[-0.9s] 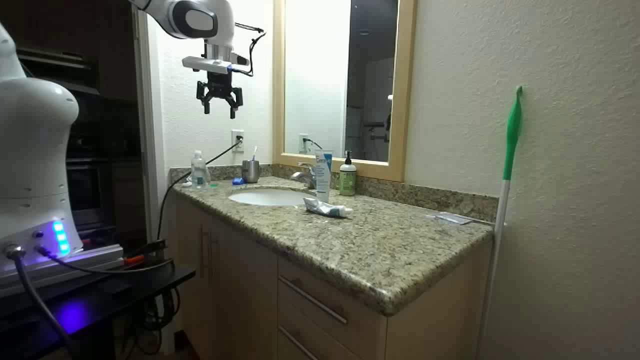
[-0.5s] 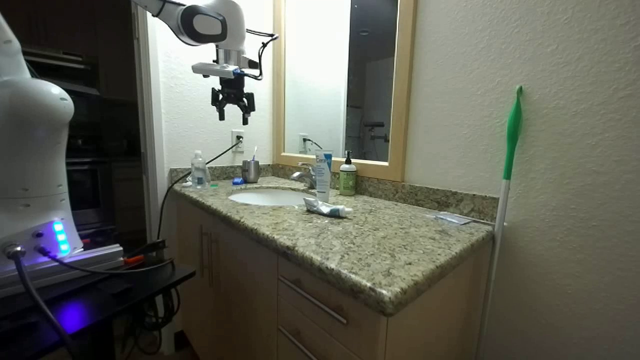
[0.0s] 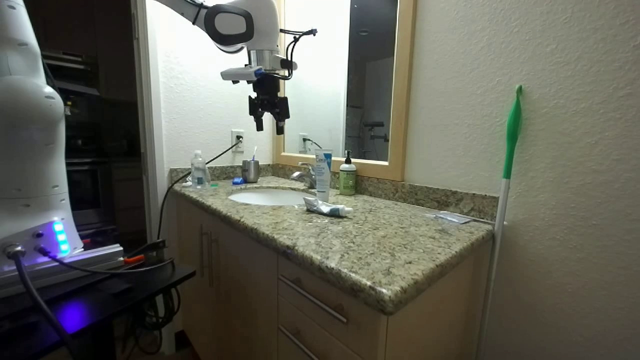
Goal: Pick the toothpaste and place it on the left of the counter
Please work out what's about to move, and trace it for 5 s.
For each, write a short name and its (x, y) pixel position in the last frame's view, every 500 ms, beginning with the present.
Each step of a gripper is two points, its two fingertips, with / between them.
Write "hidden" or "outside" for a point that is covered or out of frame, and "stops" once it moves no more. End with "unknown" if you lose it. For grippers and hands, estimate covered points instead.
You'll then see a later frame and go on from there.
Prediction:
silver and green toothpaste tube: (327, 209) (327, 209) (327, 209) (327, 209) (327, 209) (325, 209) (321, 210) (328, 198) (344, 162) (344, 124) (327, 110)
gripper: (281, 135)/(261, 132) (299, 151)/(284, 150) (317, 162)/(303, 162) (318, 181)/(316, 179) (321, 187)/(324, 183) (328, 214)/(336, 207) (327, 220)/(335, 214) (334, 218)/(338, 216) (352, 190)/(354, 189) (361, 112)/(361, 112) (349, 110)/(348, 110)

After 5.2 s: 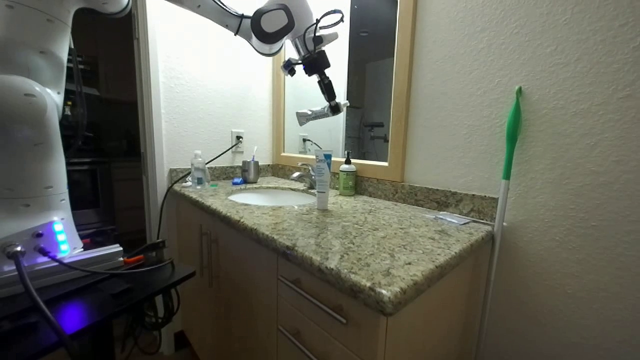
silver and green toothpaste tube: (321, 113) (290, 105) (281, 123) (274, 143) (265, 150) (263, 155) (268, 169) (273, 175) (273, 177) stops
gripper: (338, 112)/(337, 112) (303, 103)/(301, 103) (294, 123)/(292, 122) (284, 146)/(282, 146) (275, 150)/(272, 150) (273, 154)/(271, 154) (279, 170)/(277, 169) (284, 172)/(282, 171) (282, 176)/(280, 175) (285, 178)/(280, 174) (283, 154)/(274, 151)

